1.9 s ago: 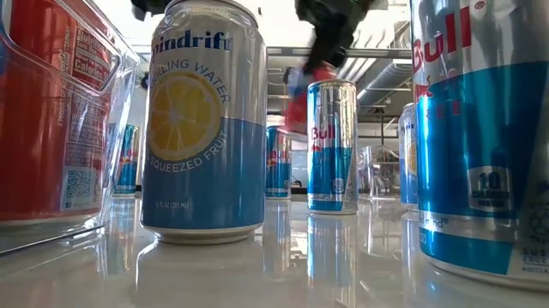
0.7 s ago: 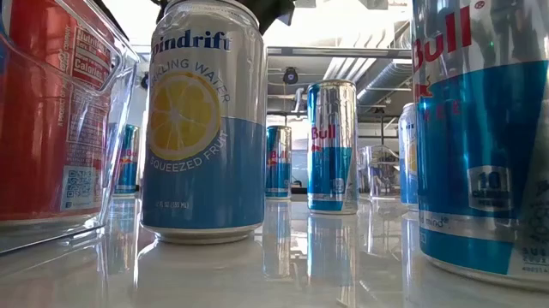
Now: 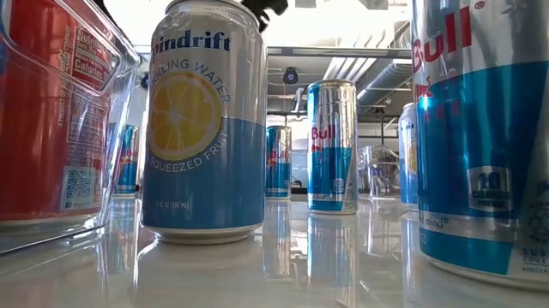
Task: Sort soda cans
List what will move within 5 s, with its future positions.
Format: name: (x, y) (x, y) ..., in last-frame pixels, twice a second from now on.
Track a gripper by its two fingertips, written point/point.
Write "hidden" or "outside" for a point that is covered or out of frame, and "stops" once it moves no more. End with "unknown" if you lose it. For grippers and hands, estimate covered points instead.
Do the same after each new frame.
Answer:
robot's left gripper: (131, 88)/(141, 64) (157, 88)/(175, 69) (222, 84)/(230, 68) (188, 110)/(191, 94) (189, 134)/(195, 126) (186, 133)/(194, 126) outside outside outside outside outside
robot's right gripper: (238, 35)/(230, 56) (325, 43)/(317, 61) (369, 36)/(355, 71) (371, 46)/(358, 79) (375, 40)/(359, 76) (375, 41)/(359, 76) (375, 42)/(359, 76) (375, 42)/(359, 75) (372, 30)/(357, 66) (371, 24)/(356, 62) (371, 22)/(356, 60)

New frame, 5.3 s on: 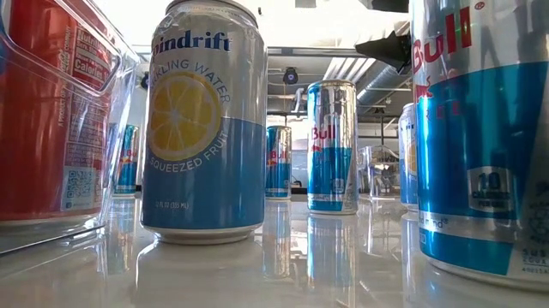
robot's left gripper: outside outside outside outside outside outside (238, 29)/outside (242, 39)/outside (243, 40)/(263, 1) (245, 43)/(266, 4) (246, 40)/outside
robot's right gripper: (371, 22)/(356, 61) (371, 23)/(356, 61) (372, 26)/(356, 63) (393, 6)/(364, 50) (337, 64)/(324, 91) (323, 124)/(315, 137) (314, 84)/(312, 98) outside outside outside outside

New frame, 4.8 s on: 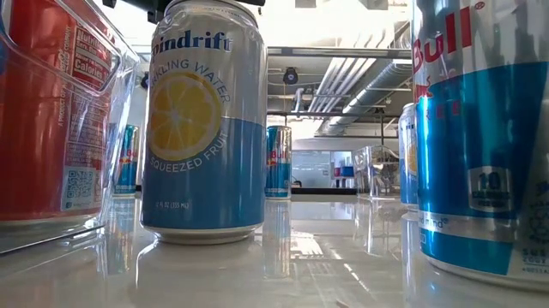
blue and silver Red Bull can: (487, 133) (487, 133) (487, 133) (487, 133) (487, 133) (487, 133) (487, 133) (487, 133) (487, 133) (498, 121) (498, 112)
robot's left gripper: (245, 42)/(266, 2) (245, 41)/outside outside outside outside outside outside outside outside outside (523, 5)/outside
robot's right gripper: outside outside/(547, 110) outside outside outside outside outside outside outside outside outside

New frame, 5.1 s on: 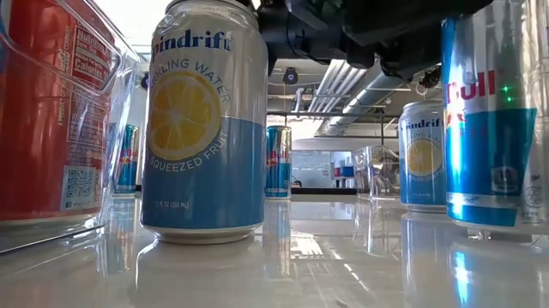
blue and silver Red Bull can: (498, 110) (492, 121) (491, 121) (486, 121) (474, 71) (461, 21) hidden hidden hidden hidden hidden
robot's left gripper: (518, 20)/outside (502, 44)/outside (414, 29)/outside (336, 47)/(350, 6) (327, 37)/outside (328, 32)/outside stops
robot's right gripper: outside outside/(476, 39) outside/(444, 40) (502, 33)/(417, 64) (494, 98)/(416, 111) outside outside outside outside outside outside

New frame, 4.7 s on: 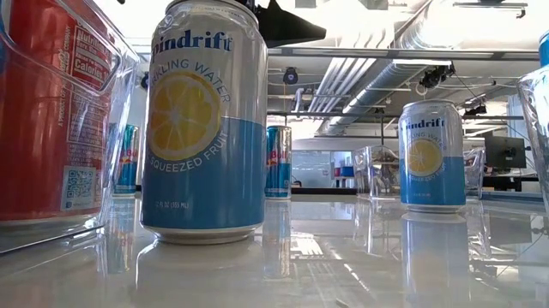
robot's left gripper: (328, 32)/outside (328, 37)/outside (287, 84)/(312, 72) (151, 80)/(170, 81) (116, 110)/(136, 112) (120, 130)/(140, 133) (126, 125)/(146, 127) (112, 131)/(132, 136) (117, 130)/(138, 134) (121, 120)/(141, 124) (113, 131)/(134, 137)
robot's right gripper: outside outside outside/(468, 19) outside/(452, 18) stops

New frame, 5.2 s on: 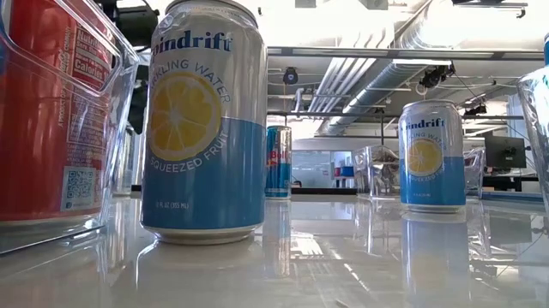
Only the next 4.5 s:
blue and silver Red Bull can: (120, 160) (118, 160) (117, 160) (120, 160) (120, 160) (120, 160) (174, 134) (242, 103) (311, 90) (346, 136)
robot's left gripper: (118, 131)/(140, 136) (117, 127)/(137, 131) (109, 132)/(130, 138) (116, 134)/(140, 138) (128, 122)/(152, 124) (113, 133)/(137, 138) (118, 144)/(139, 147) (193, 87)/(205, 68) (299, 84)/(315, 62) (346, 121)/(372, 103)

